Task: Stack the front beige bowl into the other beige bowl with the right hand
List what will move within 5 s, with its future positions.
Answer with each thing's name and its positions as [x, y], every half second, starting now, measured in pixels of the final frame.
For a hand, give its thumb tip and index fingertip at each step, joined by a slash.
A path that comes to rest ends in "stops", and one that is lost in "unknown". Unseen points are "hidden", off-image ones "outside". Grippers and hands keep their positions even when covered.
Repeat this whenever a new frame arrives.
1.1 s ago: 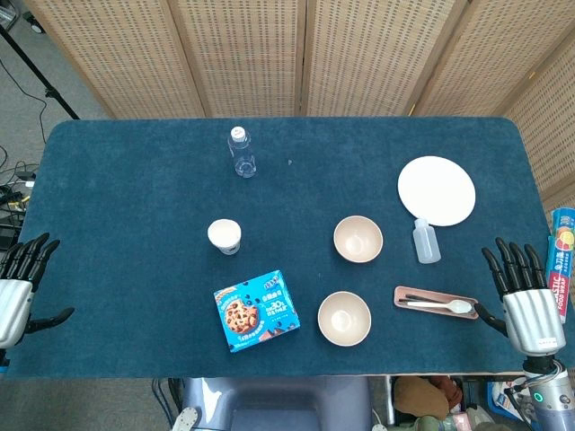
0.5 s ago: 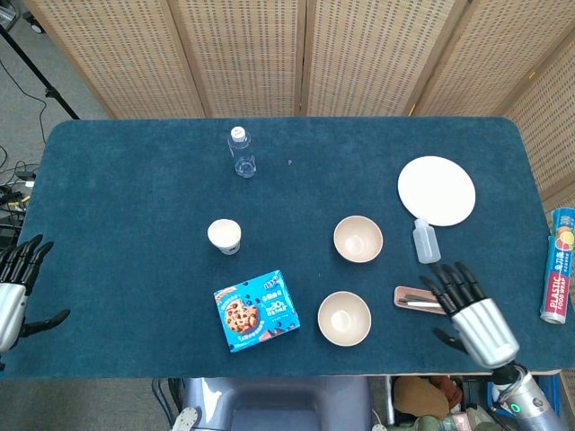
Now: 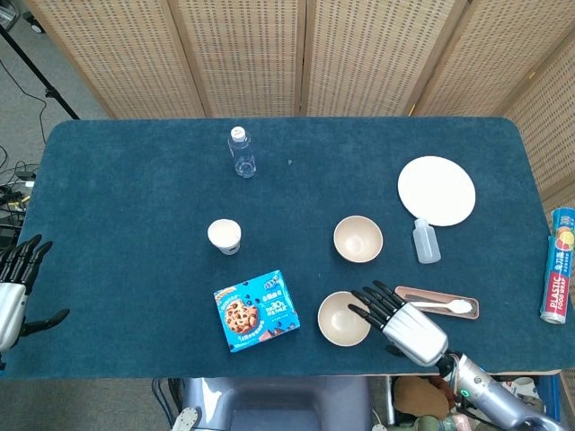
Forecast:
beige bowl: [344, 319] [344, 319] [345, 318] [350, 317] [355, 303] [361, 269] [368, 231] [363, 234] [355, 235] stops
right robot hand: [386, 348]/[349, 306] [370, 347]/[342, 321] [366, 341]/[349, 326] [363, 341]/[352, 325] [363, 328]/[354, 306] [361, 293]/[357, 269] [359, 248]/[362, 224] [356, 251]/[356, 230] [351, 252]/[348, 233] [349, 251]/[347, 230] [353, 257]/[347, 228]

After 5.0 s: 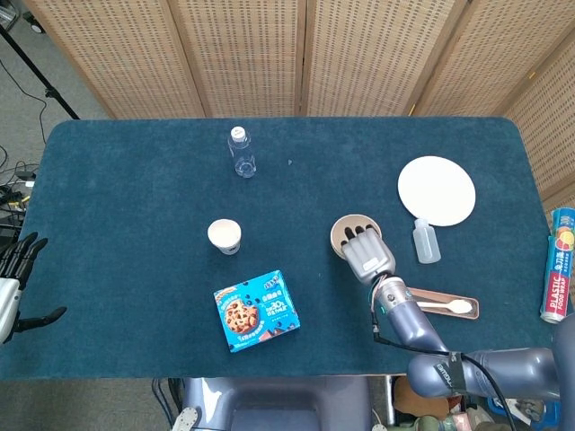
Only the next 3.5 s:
right robot hand: [353, 257]/[347, 228] [367, 264]/[347, 234] [392, 271]/[378, 247] [390, 276]/[375, 257] [386, 279]/[369, 259] [385, 286]/[367, 265] [387, 288]/[369, 264] [392, 288]/[373, 260]

